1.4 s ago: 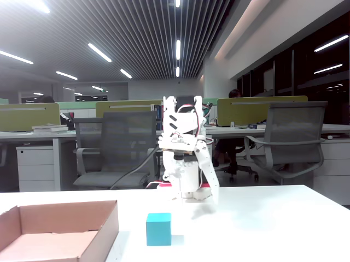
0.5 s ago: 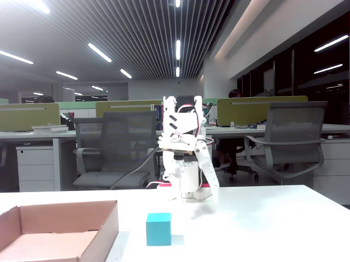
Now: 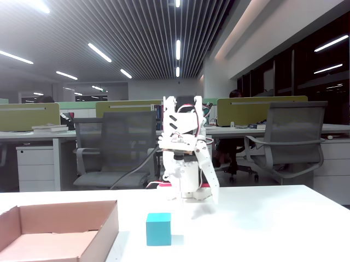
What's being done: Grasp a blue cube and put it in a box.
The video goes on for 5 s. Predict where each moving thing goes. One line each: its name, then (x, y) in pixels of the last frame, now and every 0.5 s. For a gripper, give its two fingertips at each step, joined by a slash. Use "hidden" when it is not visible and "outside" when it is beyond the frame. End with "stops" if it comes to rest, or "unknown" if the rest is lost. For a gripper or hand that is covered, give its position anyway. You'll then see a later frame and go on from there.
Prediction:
gripper: (186, 209)/(197, 209) (186, 209)/(197, 209) (186, 209)/(198, 209) (183, 175)/(196, 175) (163, 162)/(177, 162) (146, 176)/(160, 178) (135, 205)/(150, 208) (138, 217)/(153, 221) (138, 233)/(153, 237) (143, 236)/(158, 239) (145, 235)/(152, 237)

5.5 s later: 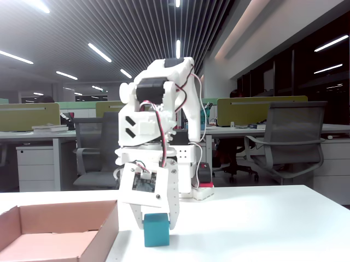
blue cube: (156, 230) (158, 229) (146, 197) (107, 166) (60, 177) (48, 221) (45, 234) (43, 241) stops
gripper: (146, 235)/(149, 236) (149, 234)/(151, 235) (145, 202)/(147, 202) (96, 165)/(98, 165) (48, 174)/(48, 175) (35, 226)/(34, 228) (26, 250)/(26, 252) (27, 253)/outside (22, 236)/(15, 248) (32, 169)/(30, 168) (100, 151)/(101, 151)

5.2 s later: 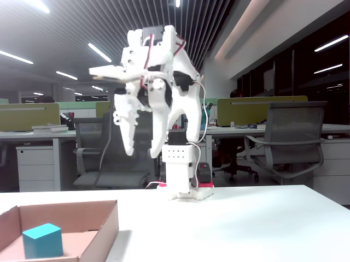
gripper: (132, 156)/(132, 156) (168, 181)/(168, 181) (178, 199)/(178, 199) (180, 207)/(180, 207) (180, 207)/(180, 207) (179, 208)/(186, 209) stops

